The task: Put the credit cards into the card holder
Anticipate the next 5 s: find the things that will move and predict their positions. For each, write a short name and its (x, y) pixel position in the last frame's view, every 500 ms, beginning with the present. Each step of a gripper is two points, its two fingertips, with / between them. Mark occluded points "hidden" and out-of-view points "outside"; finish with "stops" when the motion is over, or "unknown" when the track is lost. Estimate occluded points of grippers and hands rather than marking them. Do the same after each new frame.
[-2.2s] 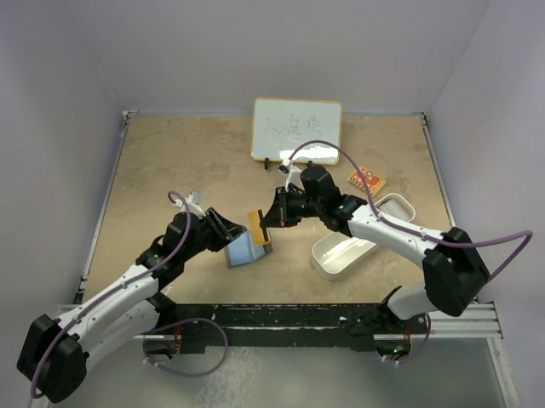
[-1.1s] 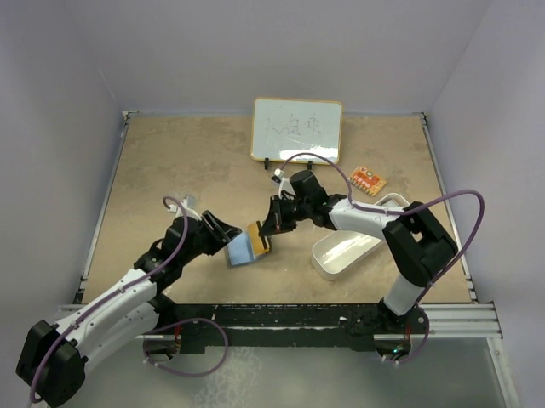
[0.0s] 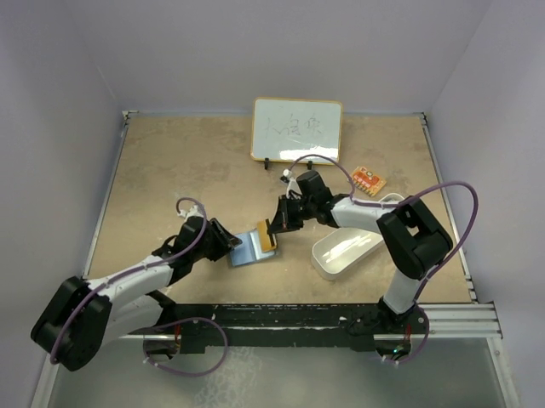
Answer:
gold card with black stripe: (267, 235) (271, 243) (270, 243) (261, 236) (257, 236) (258, 229) (261, 228) (265, 227) (262, 230) (259, 236) (259, 244)
shiny gold card: hidden hidden hidden hidden hidden hidden hidden (257, 234) (241, 240) (231, 250) (228, 252)
robot's left gripper: (233, 245)/(240, 240) (231, 242)/(235, 239) (233, 234)/(240, 229) (243, 231)/(250, 225) (253, 225)/(255, 221) (254, 221)/(255, 219) (254, 220)/(255, 219) (251, 224)/(252, 224) (230, 236)/(231, 235) (223, 245)/(224, 244) (220, 244)/(221, 244)
robot's right gripper: (269, 232)/(269, 232) (275, 240)/(275, 240) (272, 239)/(272, 239) (263, 231)/(263, 231) (257, 228)/(257, 228) (262, 224)/(262, 225) (264, 222)/(264, 223) (270, 223)/(270, 223) (267, 223)/(267, 223) (261, 237)/(261, 237) (262, 243)/(262, 243)

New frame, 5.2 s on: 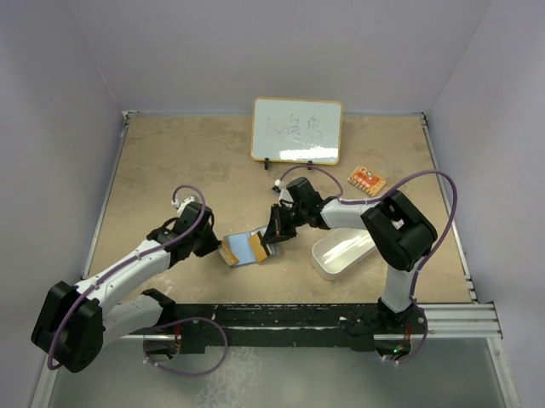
robot's left gripper: (218, 244)/(219, 244) (217, 244)/(217, 243) (219, 244)/(220, 244) (221, 250)/(222, 249) (224, 251)/(225, 250) stops

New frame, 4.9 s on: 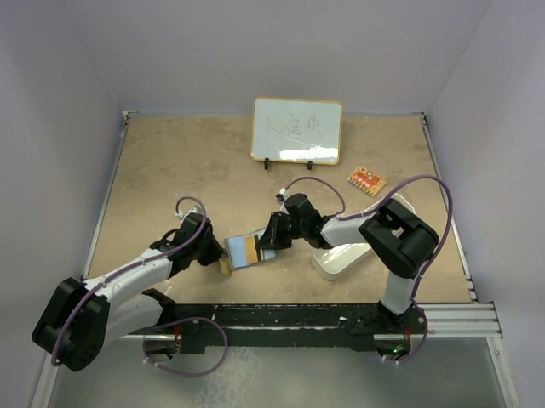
gold card with black stripe: (253, 249) (258, 248) (264, 248) (267, 249) (267, 248) (267, 248) (263, 249) (256, 251) (252, 252) stops
shiny gold card: (225, 263) (227, 263) (228, 263) (230, 263) (234, 258) (238, 257) (240, 257) (240, 257) (233, 252) (222, 237) (214, 241)
blue-grey card holder: (252, 248) (257, 249) (263, 248) (266, 248) (267, 247) (267, 247) (265, 248) (264, 248) stops
robot's left gripper: (226, 253)/(226, 253) (227, 252)/(228, 252) (228, 253)/(229, 252) (229, 253)/(229, 252) (234, 249)/(235, 248) (235, 247)/(236, 246) (236, 247)/(236, 247) (236, 247)/(237, 247) (233, 246)/(234, 246) (215, 229)/(216, 228) (226, 225)/(227, 225)
robot's right gripper: (256, 247)/(257, 248) (257, 247)/(264, 247) (257, 245)/(268, 245) (254, 244)/(271, 244) (252, 245)/(272, 243) (256, 245)/(277, 241) (251, 244)/(270, 241) (246, 244)/(262, 242) (245, 247)/(259, 245) (247, 240)/(262, 235) (252, 241)/(266, 234)

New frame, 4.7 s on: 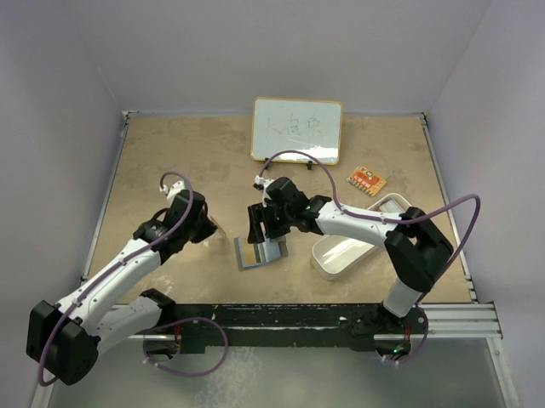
gold card with black stripe: (250, 252) (250, 252) (250, 252) (250, 251) (250, 251) (250, 251) (255, 252) (258, 251) (263, 251) stops
shiny gold card: (217, 227) (213, 249) (212, 253) (212, 253) (212, 253) (219, 253) (228, 254) stops
blue-grey card holder: (261, 251) (261, 251) (261, 251) (261, 249) (261, 249) (261, 249) (265, 250) (269, 250) (273, 251) stops
robot's left gripper: (214, 227)/(215, 226) (230, 226)/(231, 225) (227, 227)/(227, 226) (184, 248)/(194, 239) (182, 260)/(191, 247) (202, 251)/(205, 245) (211, 246)/(215, 239) (200, 261)/(206, 251) (215, 256)/(218, 245) (214, 248)/(221, 236) (216, 231)/(230, 221)
robot's right gripper: (249, 241)/(264, 235) (248, 239)/(261, 232) (245, 238)/(254, 232) (240, 236)/(250, 232) (219, 242)/(227, 236) (217, 245)/(226, 241) (229, 247)/(238, 242) (238, 250)/(246, 245) (244, 245)/(252, 240) (247, 239)/(257, 233) (315, 197)/(330, 191)

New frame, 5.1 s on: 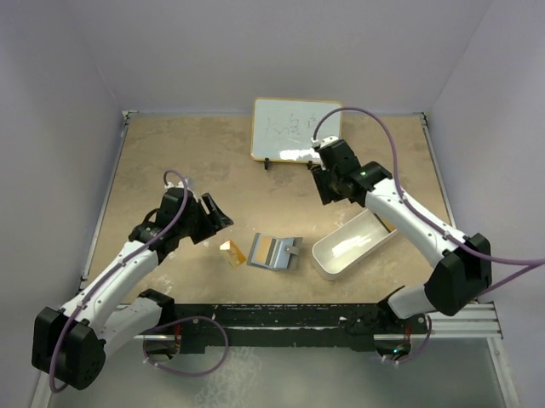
gold card with black stripe: (385, 220) (385, 220) (385, 220) (386, 220) (389, 219) (368, 209) (326, 195) (288, 213) (267, 242) (259, 253) (256, 259)
robot's left gripper: (216, 230)/(231, 222) (212, 231)/(231, 225) (212, 233)/(232, 228) (213, 234)/(233, 229) (213, 235)/(232, 229) (214, 235)/(230, 231) (219, 238)/(220, 238) (215, 255)/(216, 254) (223, 244)/(224, 243) (217, 249)/(218, 248) (222, 251)/(222, 251)
robot's right gripper: (327, 195)/(342, 189) (372, 209)/(386, 202) (379, 218)/(391, 211) (388, 213)/(393, 210) (389, 211)/(389, 211) (387, 202)/(387, 202) (344, 179)/(344, 179) (279, 210)/(279, 210) (262, 238)/(262, 238) (260, 250)/(260, 250) (257, 254)/(257, 254)

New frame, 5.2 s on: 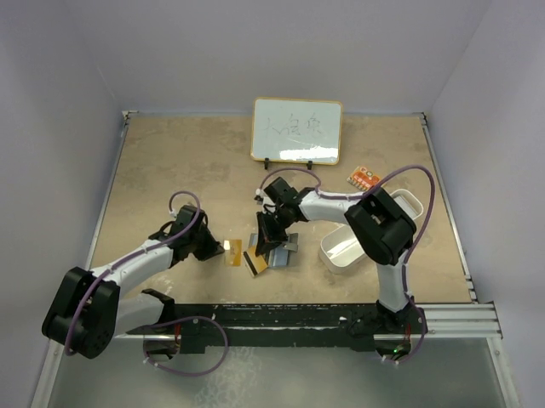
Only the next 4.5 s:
gold card with black stripe: (255, 261) (253, 257) (251, 252) (251, 241) (252, 229) (251, 222) (248, 223) (248, 232) (251, 247) (252, 269)
robot's left gripper: (222, 250)/(223, 249) (223, 246)/(224, 245) (223, 249)/(224, 248) (224, 247)/(231, 240) (240, 223)/(245, 210) (242, 212)/(243, 207) (245, 211)/(245, 211) (246, 214)/(246, 213) (238, 221)/(242, 213) (207, 257)/(220, 244)
robot's right gripper: (257, 255)/(257, 255) (249, 257)/(249, 257) (252, 246)/(252, 246) (254, 236)/(254, 236) (258, 219)/(258, 219) (254, 215)/(254, 215) (250, 218)/(251, 220) (250, 222)/(250, 222) (253, 230)/(253, 230) (255, 267)/(255, 267)

